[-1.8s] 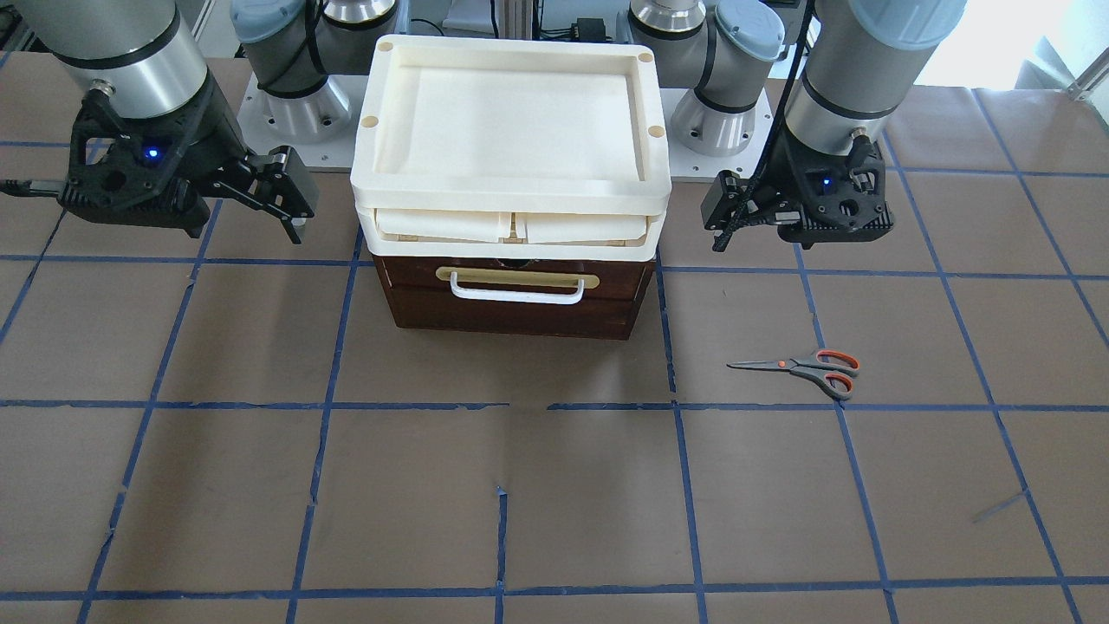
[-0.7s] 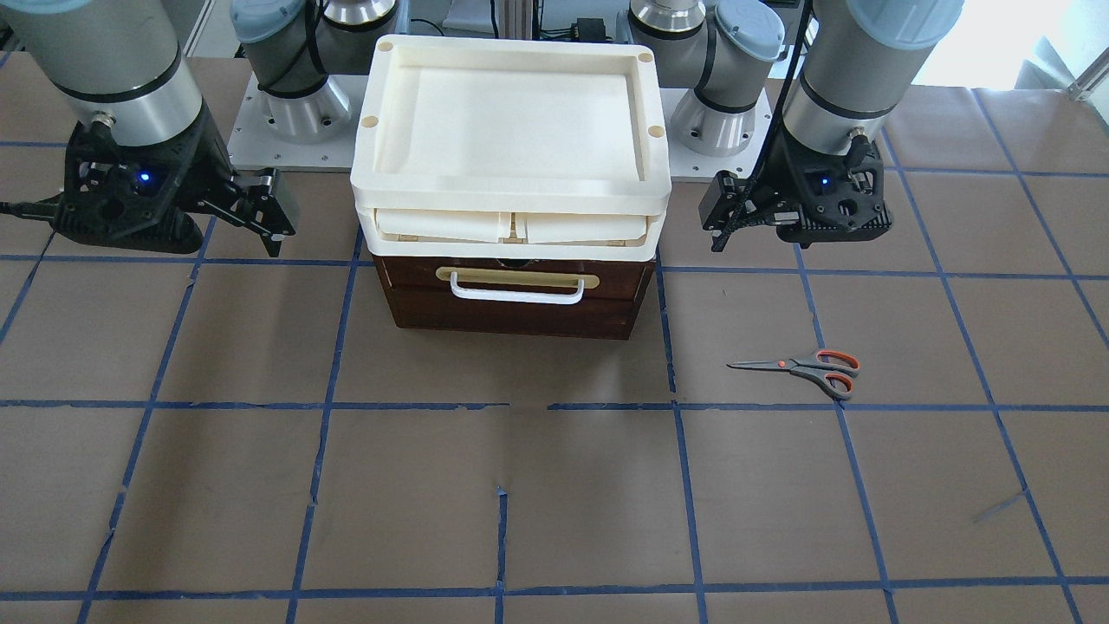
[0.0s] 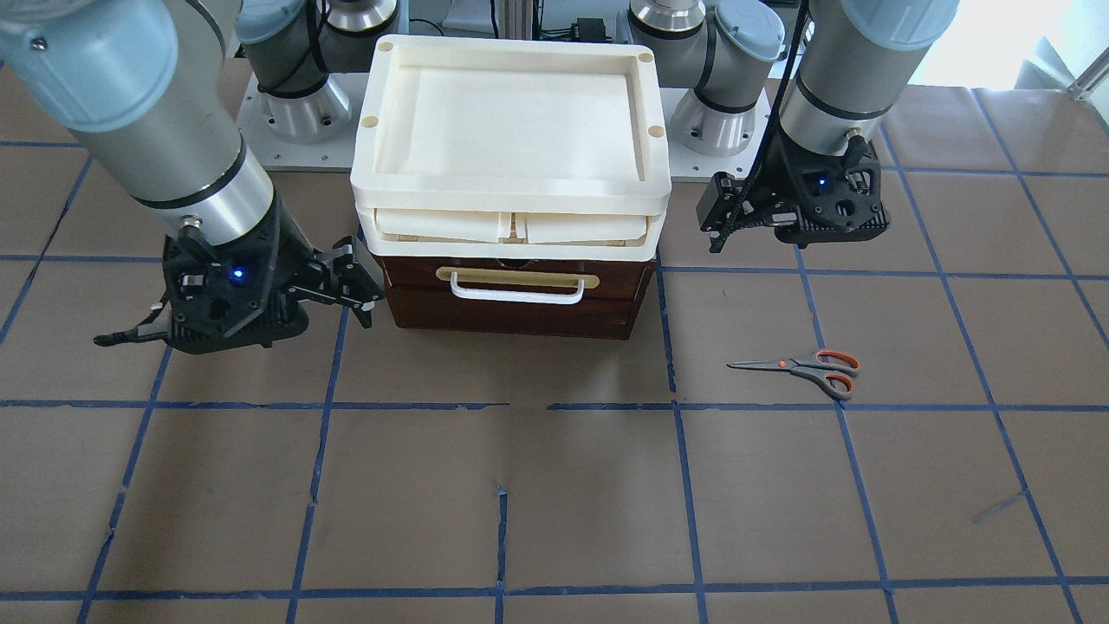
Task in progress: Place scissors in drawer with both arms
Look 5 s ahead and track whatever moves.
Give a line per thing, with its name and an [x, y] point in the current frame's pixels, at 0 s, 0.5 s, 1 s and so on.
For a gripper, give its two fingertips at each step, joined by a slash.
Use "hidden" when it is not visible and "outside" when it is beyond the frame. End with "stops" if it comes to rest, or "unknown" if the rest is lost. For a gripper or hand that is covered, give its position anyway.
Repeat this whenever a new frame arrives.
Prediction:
robot's left gripper: [794, 244]/[716, 248] [797, 245]/[720, 249] [811, 266]/[737, 270] [847, 311]/[778, 317] [854, 340]/[790, 350] [859, 365]/[802, 378] [842, 359]/[801, 390] [815, 345]/[792, 390] [807, 351]/[795, 400] [803, 359]/[793, 407] [789, 349]/[780, 396]
robot's right gripper: [359, 319]/[268, 334] [425, 357]/[343, 395] [468, 370]/[406, 425] [505, 368]/[456, 430] [488, 346]/[443, 405] [489, 327]/[445, 387] [507, 311]/[484, 377] [495, 302]/[488, 370] [494, 294]/[488, 361] [495, 289]/[490, 356] [494, 285]/[489, 352]

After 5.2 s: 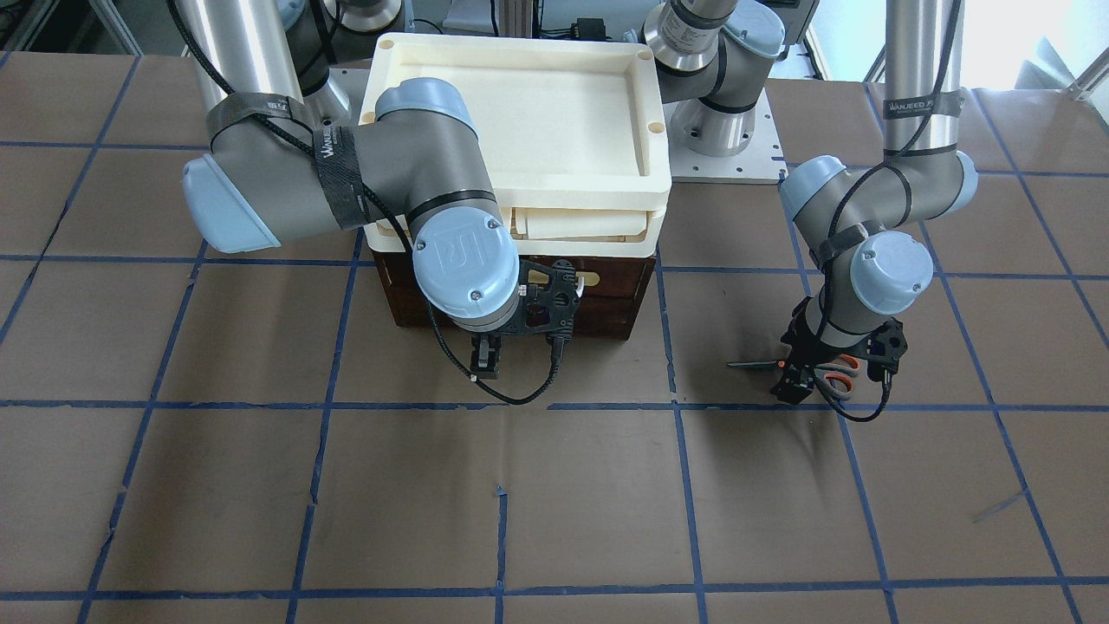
orange and grey scissors: [811, 369] [818, 377] [825, 386] [836, 395] [861, 394] [886, 388] [894, 372] [886, 347] [882, 328] stops
robot's left gripper: [786, 346]/[777, 392] [783, 354]/[777, 387] [782, 366]/[779, 383] [803, 381]/[801, 391] [827, 381]/[826, 391] [848, 378]/[847, 389] [855, 346]/[853, 356] [841, 312]/[839, 322] [841, 302]/[838, 312] [844, 296]/[840, 306] [848, 296]/[844, 306]
robot's right gripper: [494, 285]/[489, 351] [498, 292]/[494, 359] [501, 296]/[496, 362] [500, 295]/[496, 361] [499, 297]/[495, 363] [500, 303]/[495, 370] [502, 316]/[498, 384] [499, 315]/[494, 382] [498, 318]/[494, 385] [496, 332]/[491, 400] [494, 343]/[489, 411]

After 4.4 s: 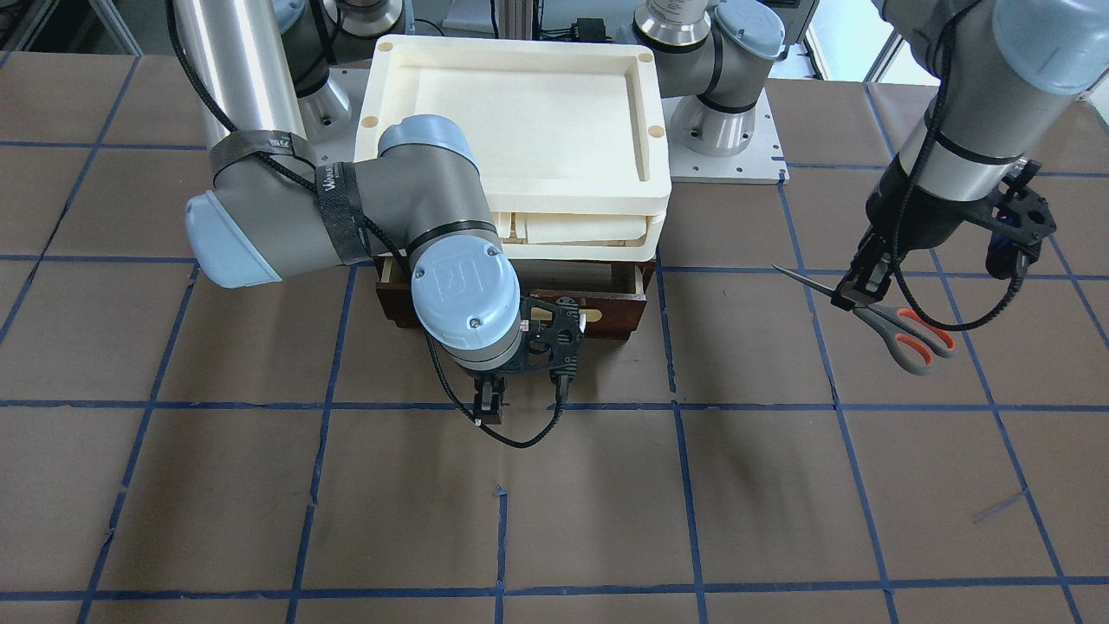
wooden drawer with white handle: [513, 296] [513, 301] [513, 305] [512, 309] [512, 312] [511, 318] [511, 322] stops
robot's right gripper: [497, 329]/[493, 397] [494, 340]/[489, 408] [498, 357]/[493, 427] [500, 364]/[496, 434] [499, 370]/[495, 441] [501, 388]/[498, 460] [500, 394]/[496, 467] [500, 399]/[496, 473] [500, 404]/[495, 479] [461, 372]/[449, 452] [388, 281]/[350, 362]

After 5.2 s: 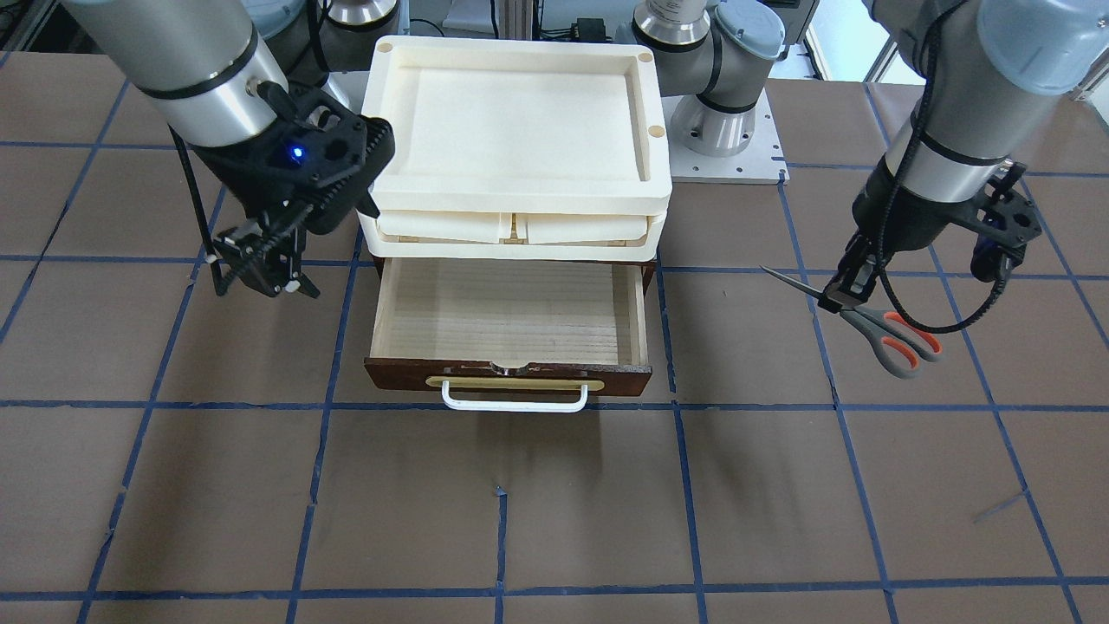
orange and grey scissors: [873, 328] [793, 316] [713, 304] [663, 303] [640, 311] [617, 316] [595, 313] [573, 311] [561, 321] [552, 330] [548, 327]
robot's left gripper: [833, 299]/[829, 308] [774, 296]/[771, 306] [666, 281]/[664, 292] [624, 285]/[624, 296] [611, 300]/[611, 312] [567, 298]/[567, 311] [543, 298]/[544, 311] [536, 296]/[538, 309] [525, 319]/[526, 332] [514, 324]/[516, 336] [509, 318]/[510, 330]
robot's right gripper: [372, 226]/[319, 299] [344, 177]/[256, 218] [296, 179]/[200, 190] [289, 182]/[193, 190] [292, 194]/[198, 203] [286, 204]/[188, 213] stops

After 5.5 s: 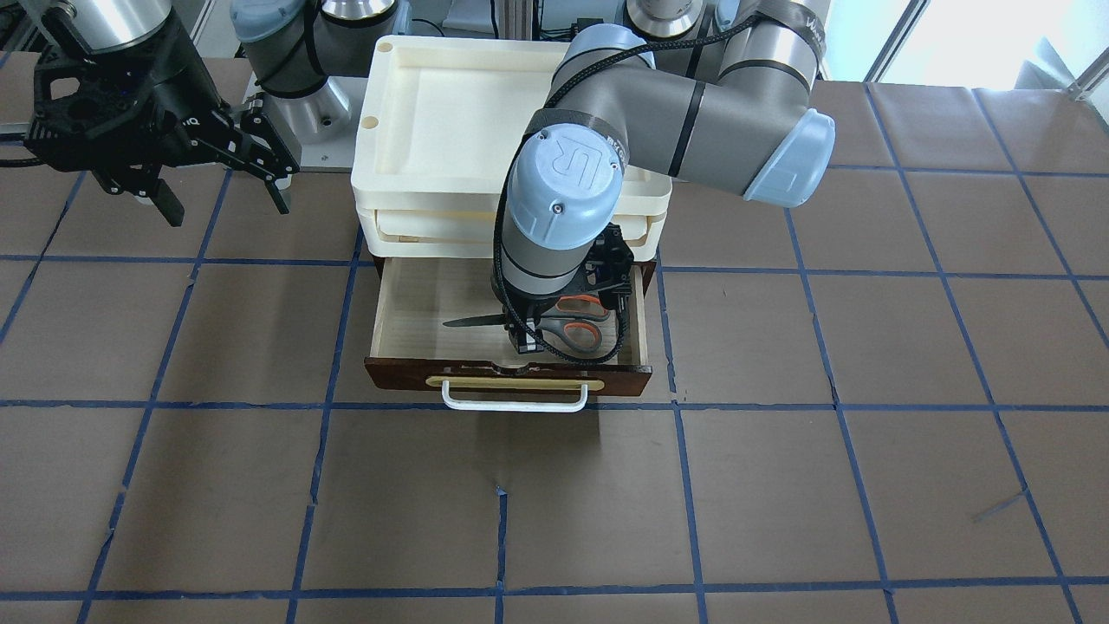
orange and grey scissors: [544, 324] [543, 332] [542, 340] [538, 341] [534, 341] [527, 340] stops
robot's left gripper: [511, 314]/[512, 326] [510, 319]/[512, 331] [509, 328]/[510, 340] [506, 331]/[507, 343] [504, 329]/[506, 341] [501, 327]/[502, 339] [485, 310]/[488, 341] [486, 280]/[491, 345] [502, 271]/[504, 337] [559, 283]/[548, 350] [680, 307]/[634, 357]

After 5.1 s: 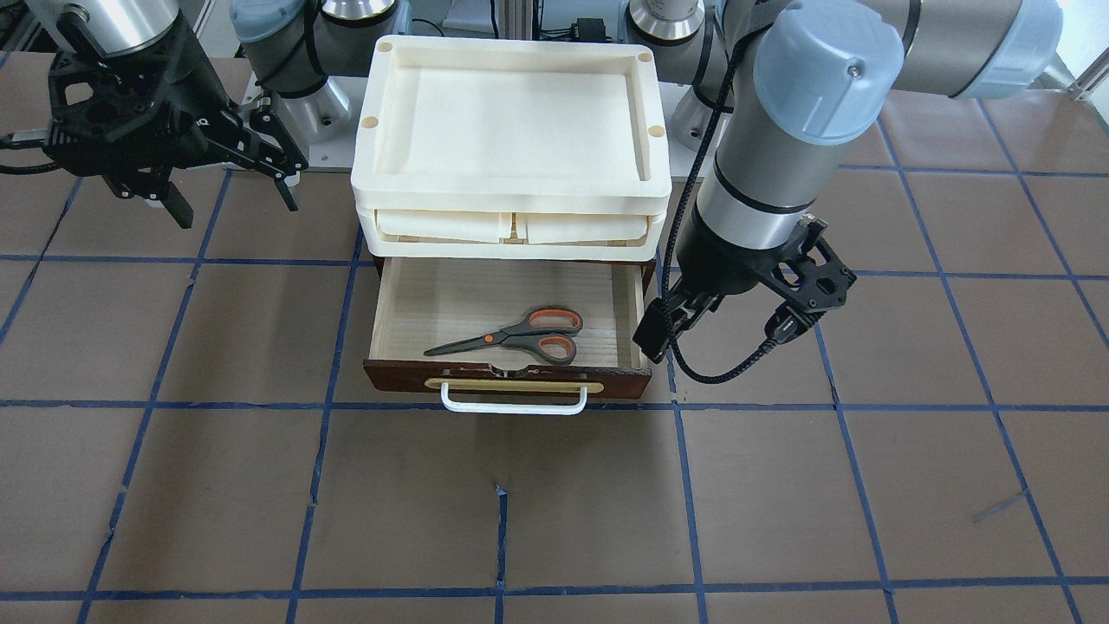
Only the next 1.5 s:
robot's left gripper: [701, 309]/[650, 357] [817, 283]/[747, 321] [866, 235]/[794, 274] [864, 235]/[790, 268]

